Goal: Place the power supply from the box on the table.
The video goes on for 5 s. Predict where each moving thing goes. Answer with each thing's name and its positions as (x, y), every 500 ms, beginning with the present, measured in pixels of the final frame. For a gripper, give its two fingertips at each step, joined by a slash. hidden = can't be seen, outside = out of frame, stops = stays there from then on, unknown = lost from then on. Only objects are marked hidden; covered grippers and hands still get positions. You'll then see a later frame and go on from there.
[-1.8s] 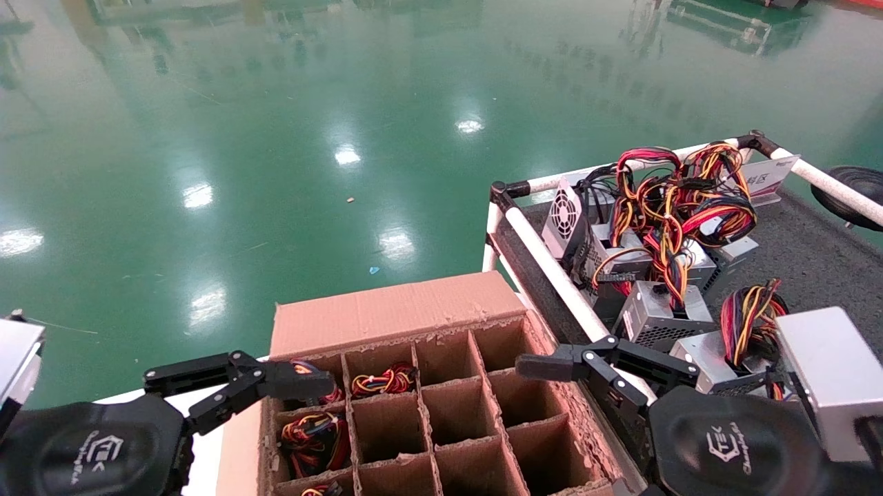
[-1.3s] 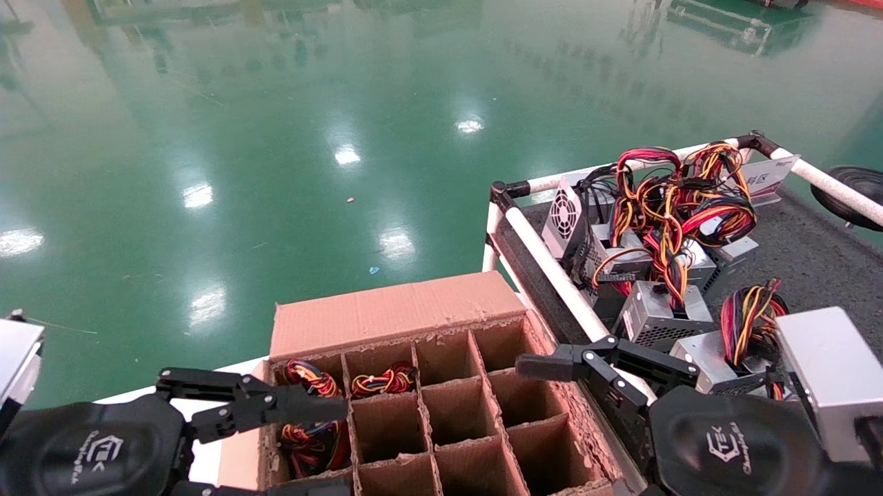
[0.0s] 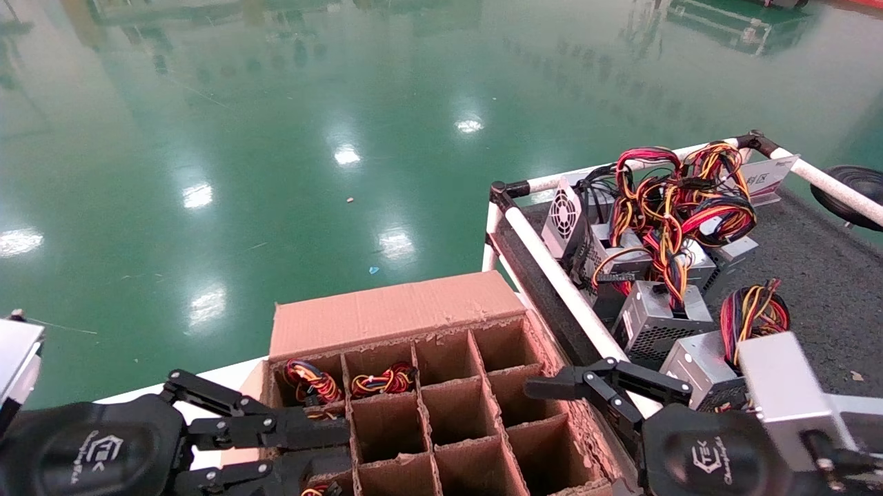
grey power supply with coloured cables: (323, 492) (323, 492) (323, 492) (323, 492) (323, 492) (323, 492) hidden hidden hidden (326, 477) (396, 328)
left gripper: (349, 430)/(350, 459) (342, 402)/(340, 485) (333, 384)/(326, 495) (325, 376)/(317, 495) stops
right gripper: (524, 389)/(544, 495) (490, 452)/(510, 495) (426, 486)/(448, 495) (360, 495)/(380, 495) (325, 495)/(336, 495) (310, 495)/(320, 495) (314, 495)/(320, 495) (317, 495)/(320, 495) (312, 464)/(316, 469) (305, 424)/(310, 435) (425, 197)/(428, 209)

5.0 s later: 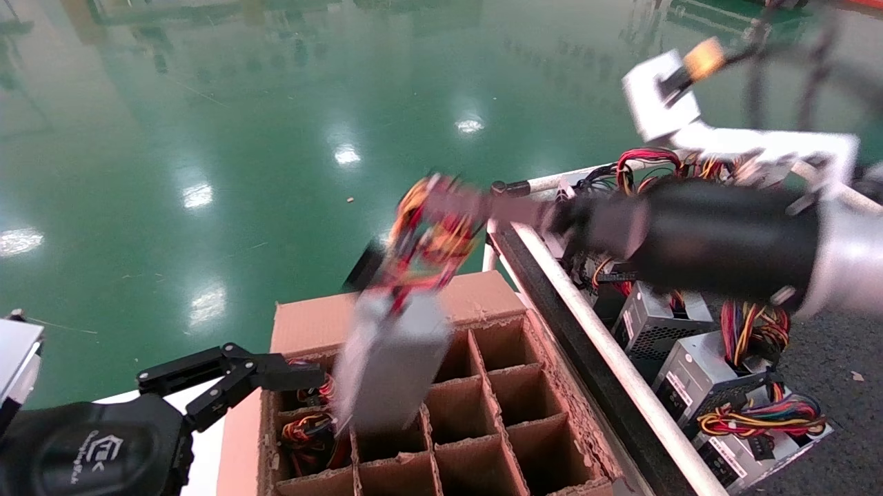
grey power supply with coloured cables: (396, 328) (639, 85) (807, 88) (843, 199) (851, 237) (821, 247) (799, 262) (773, 282) (763, 287) (754, 291) (745, 295)
right gripper: (425, 197)/(428, 209) outside outside outside outside outside (873, 156)/(880, 168) (836, 197)/(842, 208) (805, 211)/(809, 221) (774, 225)/(777, 235) (742, 238)/(745, 248)

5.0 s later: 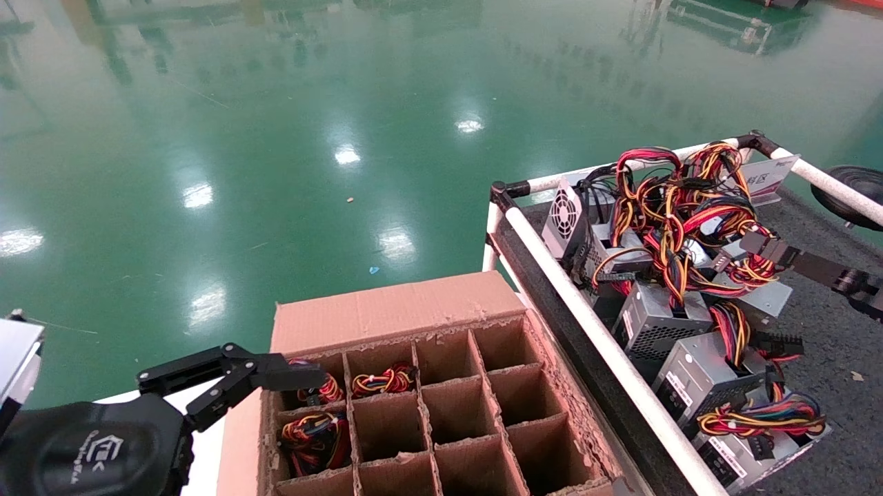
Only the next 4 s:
grey power supply with coloured cables: (745, 295) (751, 299) (757, 304) stops
right gripper: (742, 238)/(745, 248) (764, 213)/(768, 223) (786, 187)/(791, 197) (770, 184)/(763, 197) (722, 201)/(698, 224) (650, 236)/(624, 288) (601, 284)/(593, 362) (552, 332)/(562, 437) (513, 371)/(537, 495)

